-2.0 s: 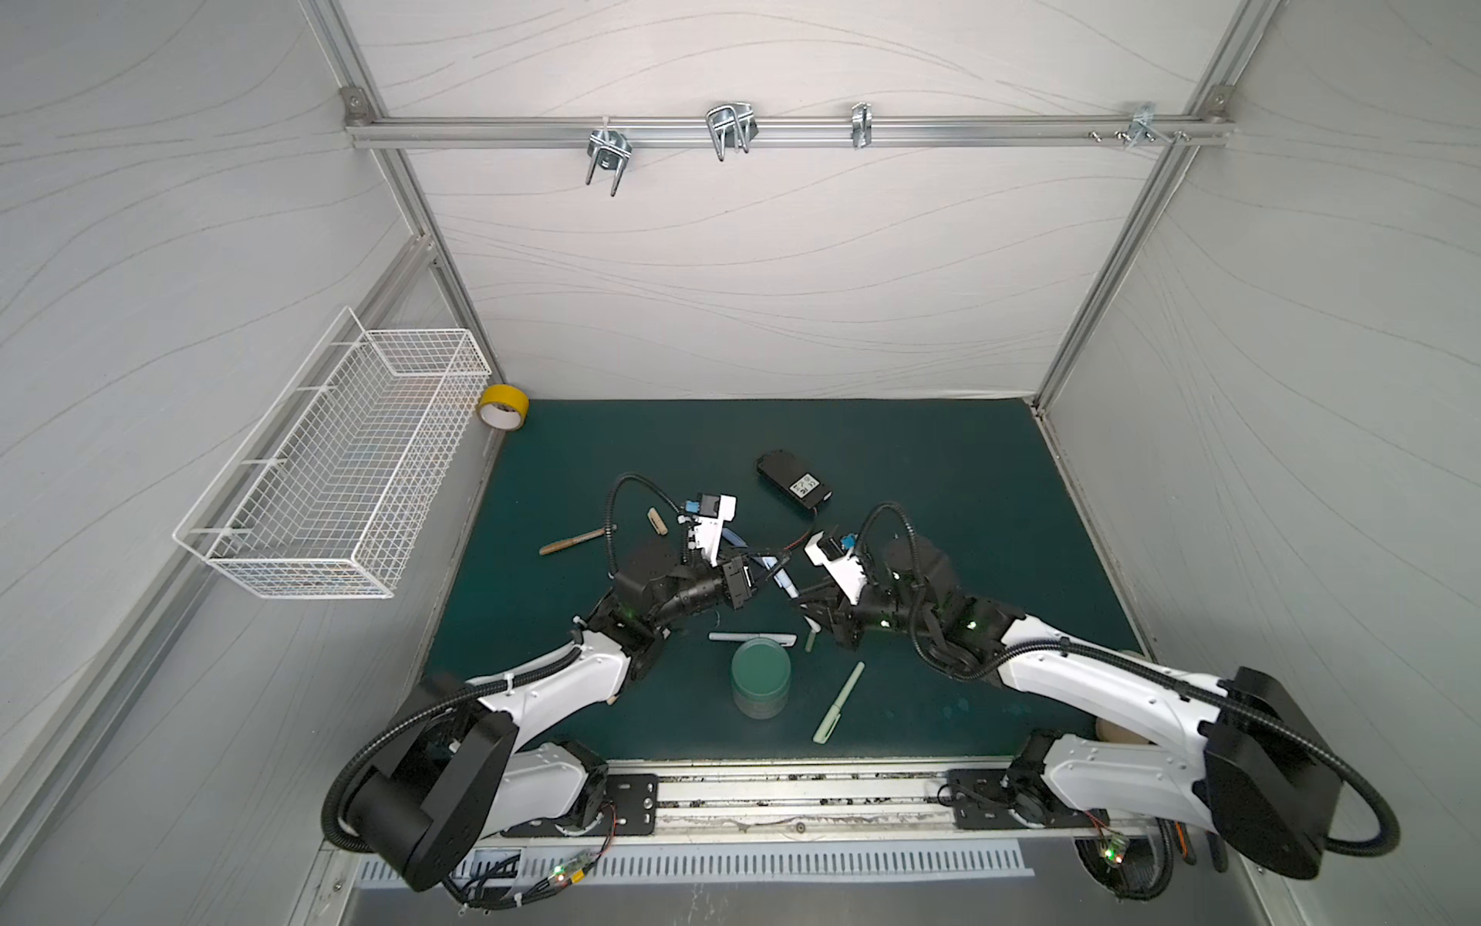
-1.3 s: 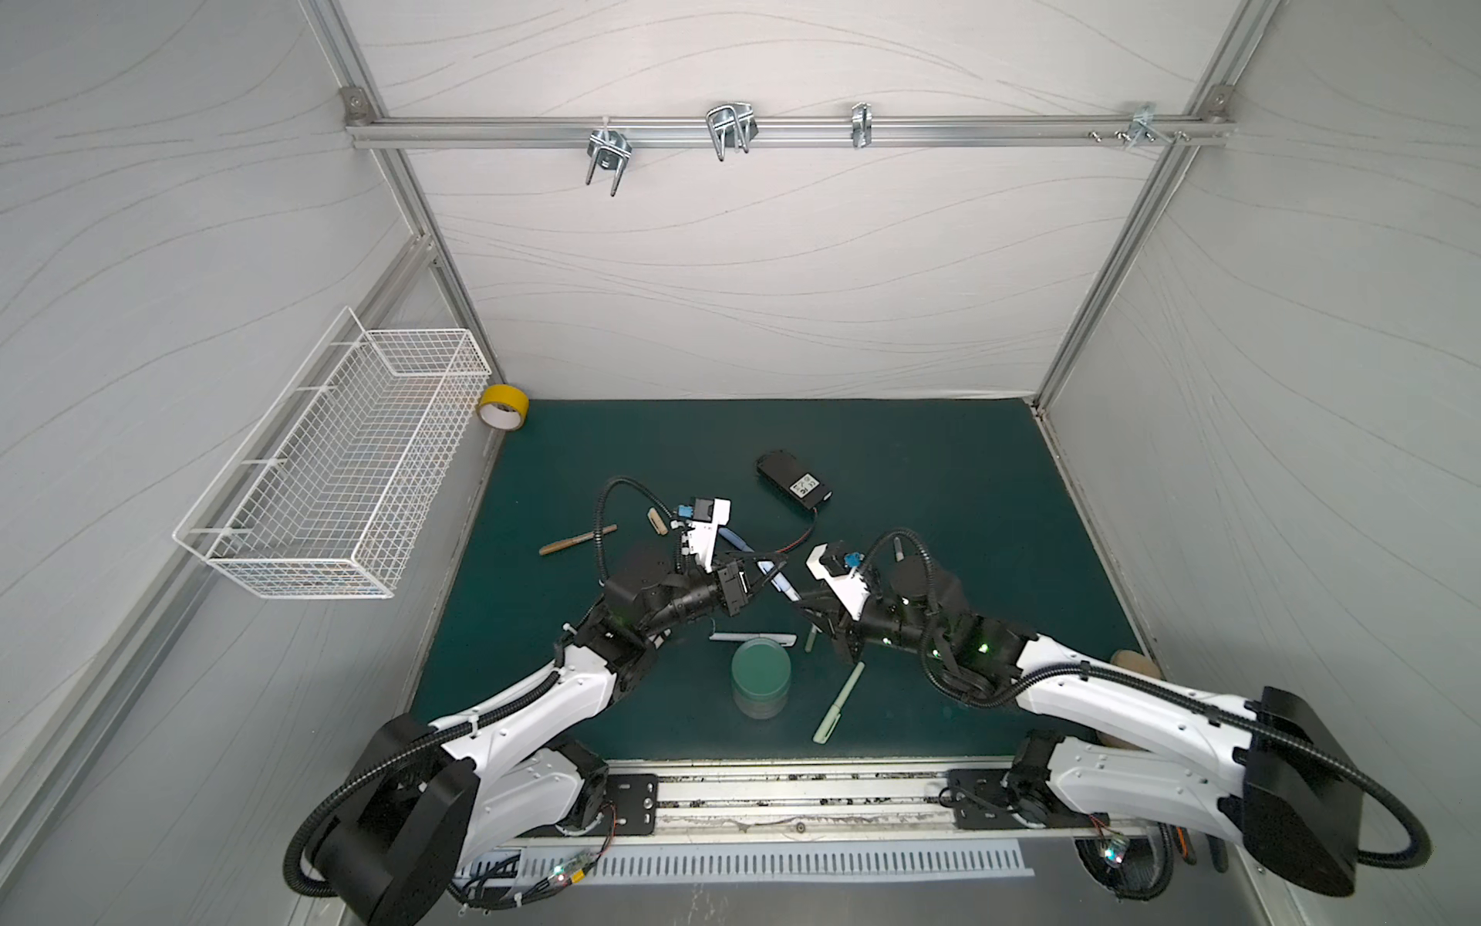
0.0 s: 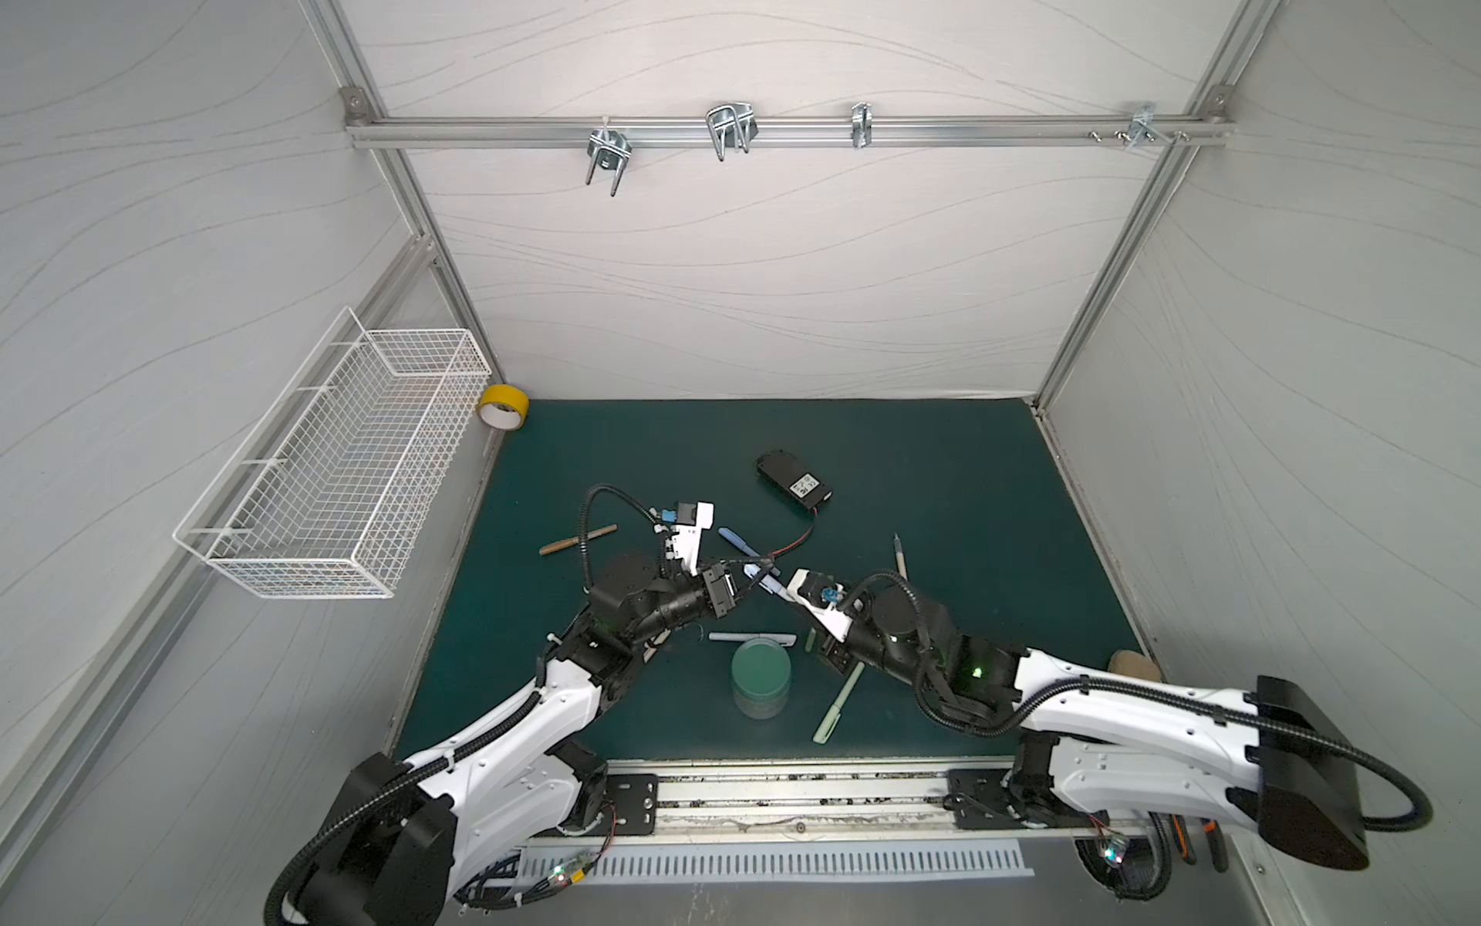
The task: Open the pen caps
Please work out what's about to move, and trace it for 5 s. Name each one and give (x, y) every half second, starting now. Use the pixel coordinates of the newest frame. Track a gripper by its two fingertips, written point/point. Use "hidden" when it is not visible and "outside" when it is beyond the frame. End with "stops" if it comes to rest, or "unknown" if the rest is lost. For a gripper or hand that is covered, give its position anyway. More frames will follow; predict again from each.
pale blue pen: (784, 595) (792, 599) (811, 592) (865, 545) (908, 527) (923, 537) (926, 539) hidden hidden (926, 539) (926, 539)
pale blue pen cap: (754, 572) (727, 545) (714, 533) (701, 519) hidden (662, 530) (656, 536) hidden hidden hidden hidden
left gripper: (759, 563)/(754, 576) (736, 536)/(729, 551) (722, 524)/(715, 540) (693, 512)/(687, 525) (677, 515)/(670, 526) (670, 522)/(661, 531) (672, 522)/(652, 538) (685, 520)/(661, 541) (706, 530)/(687, 557) (727, 561)/(716, 591) (731, 556)/(722, 588)
right gripper: (801, 597)/(796, 609) (810, 603)/(804, 615) (824, 596)/(817, 608) (872, 553)/(864, 562) (913, 537)/(903, 541) (927, 543)/(916, 545) (933, 545)/(913, 546) (895, 532)/(889, 544) (841, 525)/(855, 553) (815, 552)/(831, 577) (804, 553)/(817, 576)

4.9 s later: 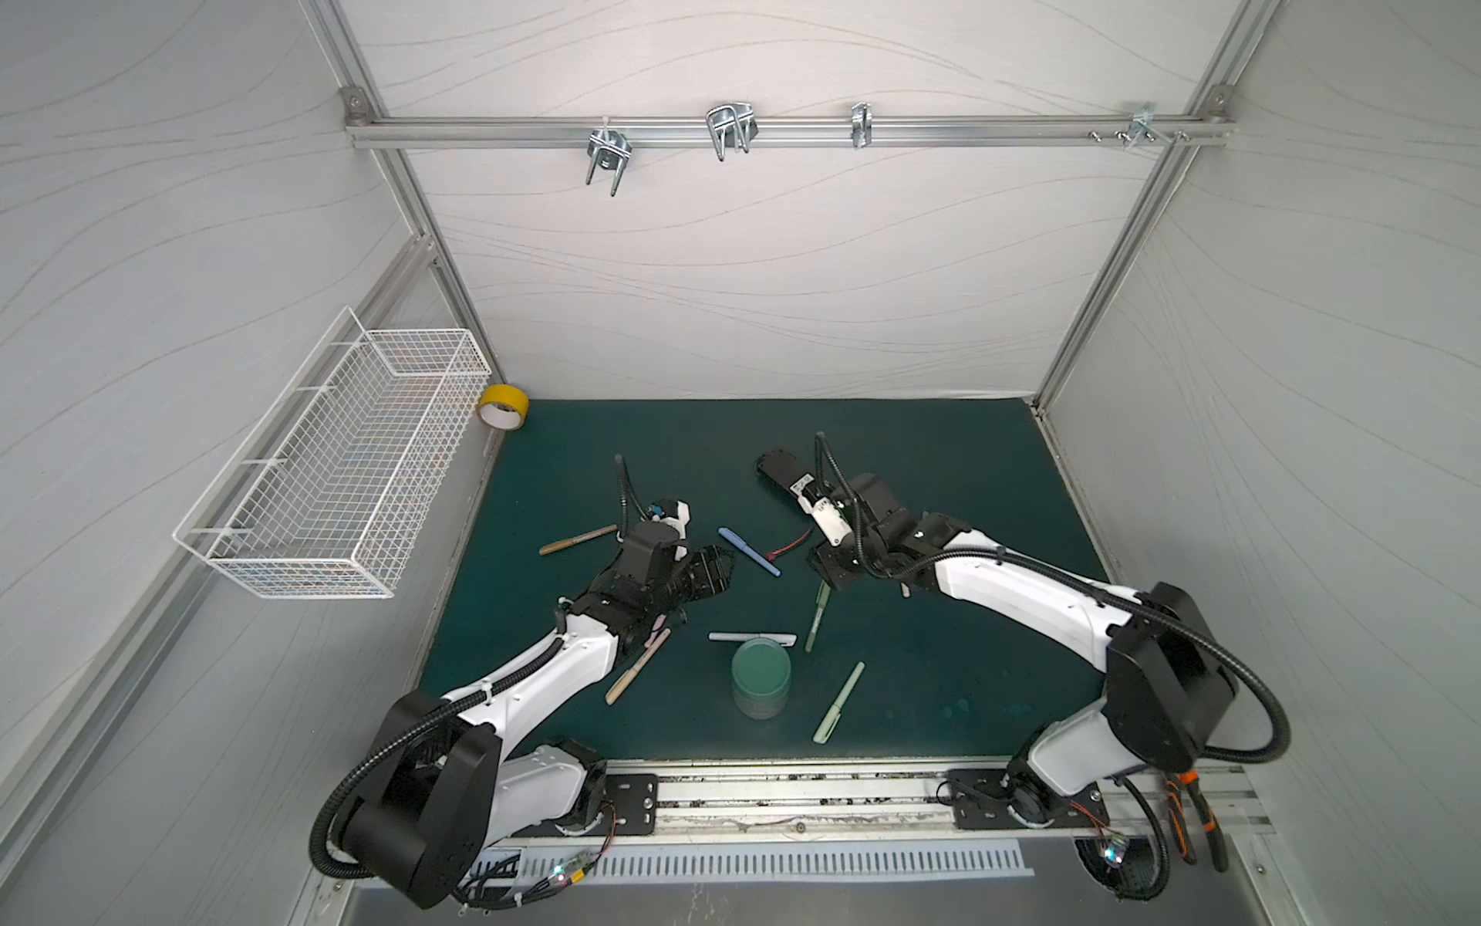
blue pen: (750, 551) (750, 551) (750, 551) (754, 545) (770, 524) (786, 503) (801, 527) (804, 539) (815, 535) (813, 591) (805, 600)
blue pen cap: (731, 537) (731, 537) (731, 537) (735, 531) (751, 510) (766, 489) (778, 523) (781, 534) (792, 510) (790, 562) (780, 572)
left gripper: (734, 556)/(724, 588) (723, 558)/(714, 589) (713, 561)/(704, 590) (708, 562)/(699, 590) (708, 561)/(700, 589) (708, 561)/(701, 588) (714, 559)/(707, 587) (724, 553)/(716, 584) (736, 551)/(723, 587) (752, 558)/(744, 591) (768, 563)/(756, 592)
right gripper: (810, 553)/(826, 579) (789, 550)/(792, 570) (769, 548)/(759, 562) (761, 543)/(750, 553) (778, 523)/(769, 533) (795, 503)/(787, 514) (812, 525)/(808, 539) (813, 536)/(808, 550) (816, 527)/(811, 541) (811, 577)/(806, 591) (801, 585)/(796, 599)

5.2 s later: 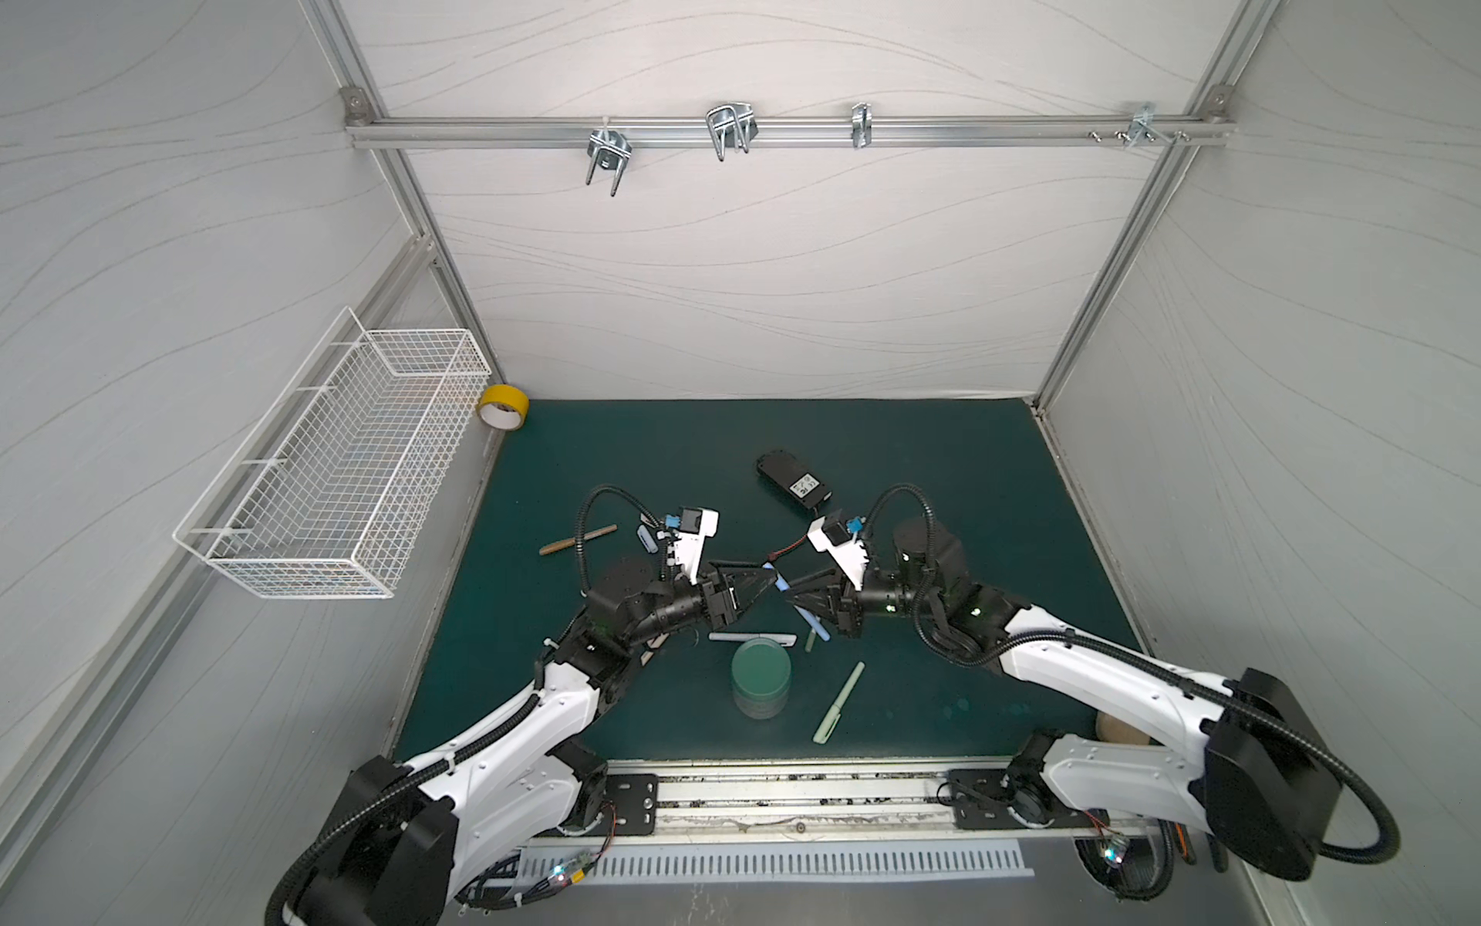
blue pen: (801, 604) (795, 609) (790, 608) (784, 596) (784, 598) (784, 600) (786, 600) (783, 597) (776, 589) (788, 574) (822, 553)
blue pen cap: (775, 576) (770, 584) (764, 583) (757, 572) (758, 575) (759, 576) (760, 575) (754, 571) (741, 563) (722, 548) (697, 528)
left gripper: (775, 565)/(761, 593) (775, 570)/(762, 592) (773, 572)/(762, 588) (764, 563)/(755, 579) (769, 564)/(758, 582) (771, 565)/(759, 583) (772, 565)/(760, 582) (763, 563)/(754, 578) (747, 558)/(741, 572) (725, 543)/(720, 557) (697, 521)/(690, 535)
right gripper: (796, 588)/(791, 602) (790, 590)/(784, 607) (789, 585)/(785, 609) (800, 576)/(795, 604) (795, 588)/(793, 612) (794, 595)/(790, 613) (794, 597)/(789, 610) (791, 594)/(785, 606) (785, 587)/(780, 598) (798, 574)/(793, 585) (831, 558)/(826, 569)

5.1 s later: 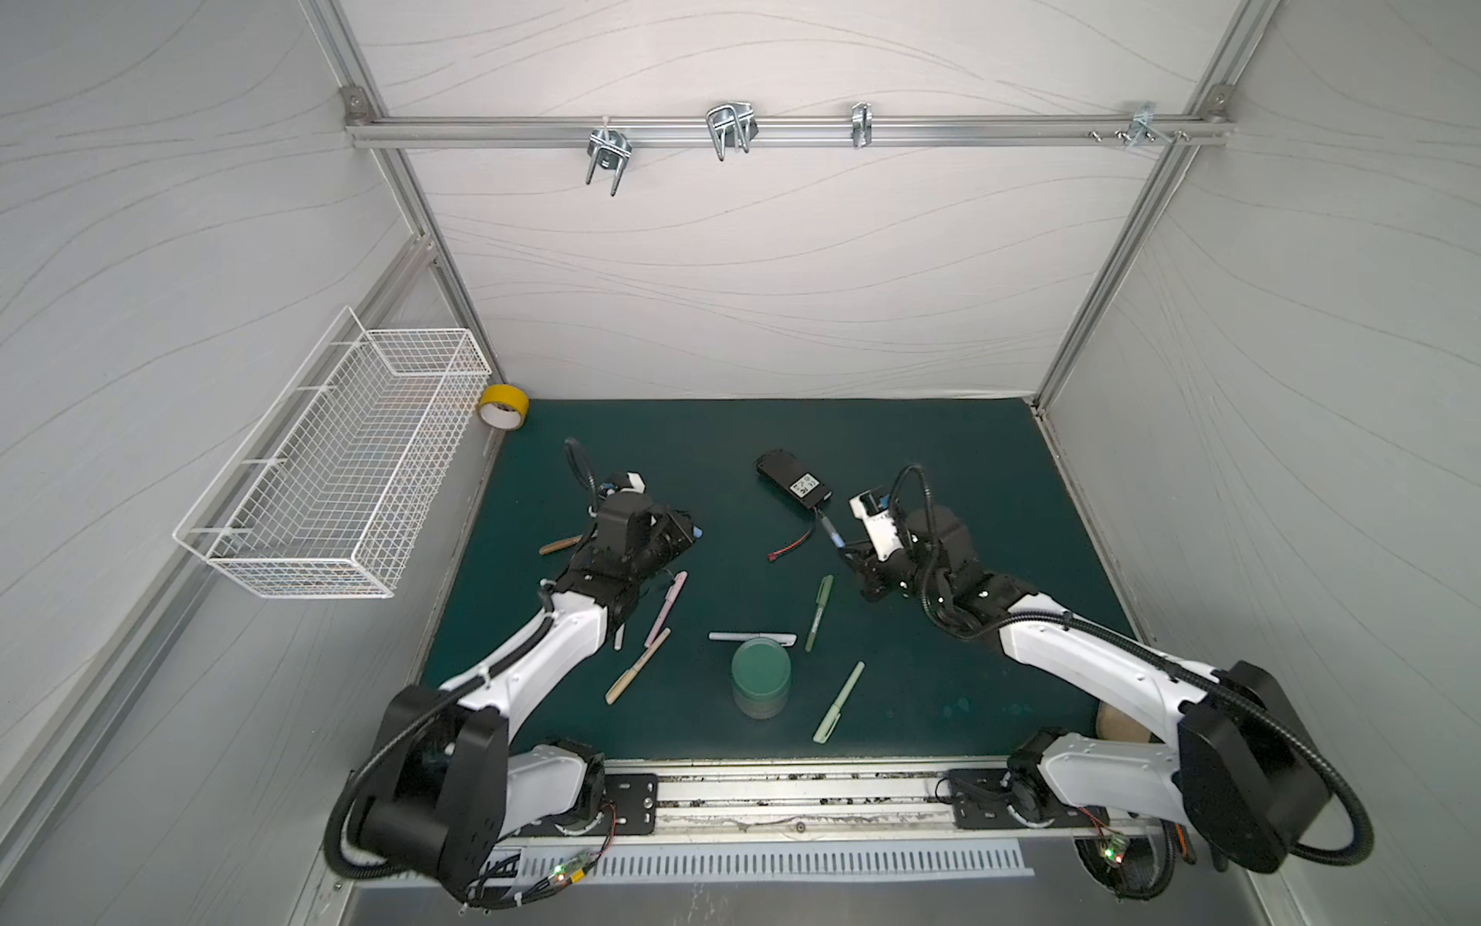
blue pen: (840, 544) (924, 553) (947, 561) (936, 559) stops
left gripper: (694, 523)/(687, 537) (689, 534)/(682, 546) (691, 534)/(679, 550) (685, 529)/(666, 551) (697, 540)/(683, 567) (712, 553)/(704, 584) (717, 560)/(710, 590) stops
right gripper: (849, 549)/(842, 560) (930, 560)/(921, 566) (954, 566)/(942, 565) (964, 574)/(945, 563) (932, 554)/(930, 565) (880, 561)/(891, 590) (824, 602)/(841, 623) (801, 617)/(827, 625) (807, 626)/(826, 629) (814, 632)/(826, 630) (828, 604)/(841, 604)

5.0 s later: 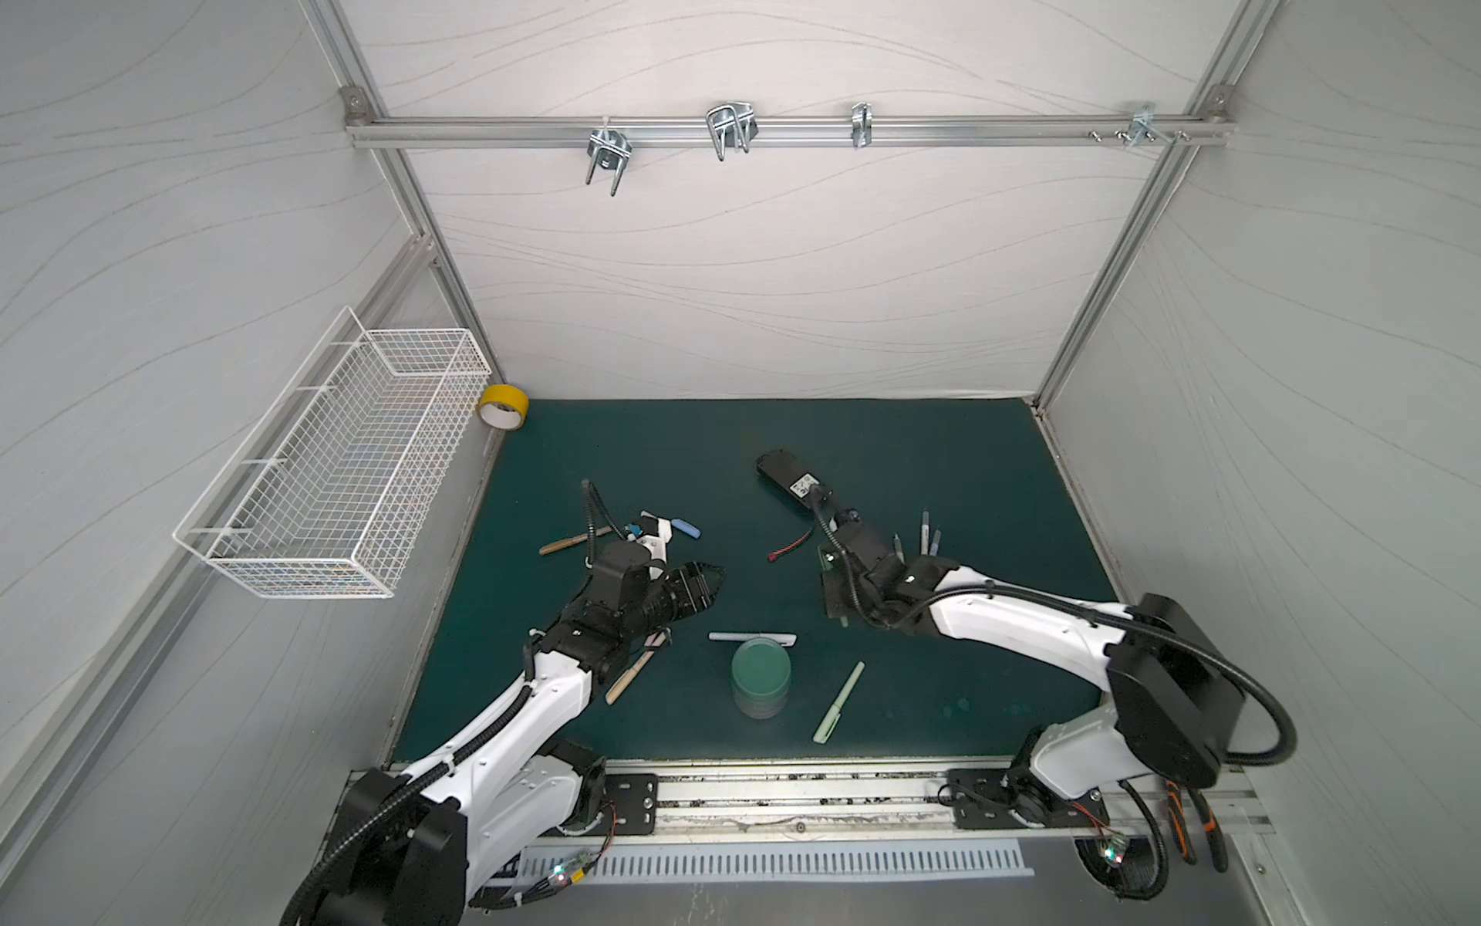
green pen: (833, 588) (824, 592) (815, 595) (805, 599) (792, 605) (786, 613) stops
left gripper: (722, 567)/(713, 597) (739, 569)/(729, 599) (756, 571)/(745, 601) (766, 570)/(754, 601) (768, 569)/(755, 600) (772, 580)/(758, 603) stops
right gripper: (828, 602)/(842, 602) (823, 599)/(831, 605) (818, 597)/(819, 607) (809, 596)/(806, 610) (796, 599)/(791, 613) (788, 605)/(785, 620) (793, 602)/(789, 627) (795, 606)/(790, 635) stops

